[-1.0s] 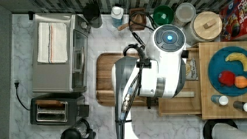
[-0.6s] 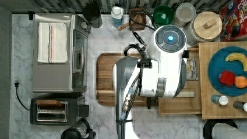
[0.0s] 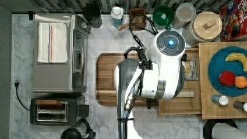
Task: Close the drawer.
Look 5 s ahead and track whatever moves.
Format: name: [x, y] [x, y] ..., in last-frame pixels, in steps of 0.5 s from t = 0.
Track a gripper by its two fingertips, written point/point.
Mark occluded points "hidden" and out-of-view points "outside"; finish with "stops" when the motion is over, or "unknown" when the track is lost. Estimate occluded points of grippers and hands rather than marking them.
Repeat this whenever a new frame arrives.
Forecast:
wooden drawer with black handle: [180, 81] [180, 81] [180, 81] [180, 81] [180, 81] [182, 81] [190, 81] [204, 81] [218, 81] stops
bag of potato chips: [181, 71] [181, 71] [181, 71] [181, 71] [181, 71] [182, 71] [191, 71] [203, 71] hidden hidden hidden
pale rectangular stick: [183, 94] [183, 94] [183, 94] [183, 94] [183, 94] [185, 94] [193, 94] [205, 94] hidden hidden hidden
gripper: [152, 70]/[145, 63] [149, 78]/[136, 66] [134, 80]/[128, 77] [130, 82]/[127, 82] [137, 84]/[134, 84] [145, 87]/[142, 87] [156, 82]/[154, 83] [173, 80]/[170, 80] [185, 78]/[182, 78] stops

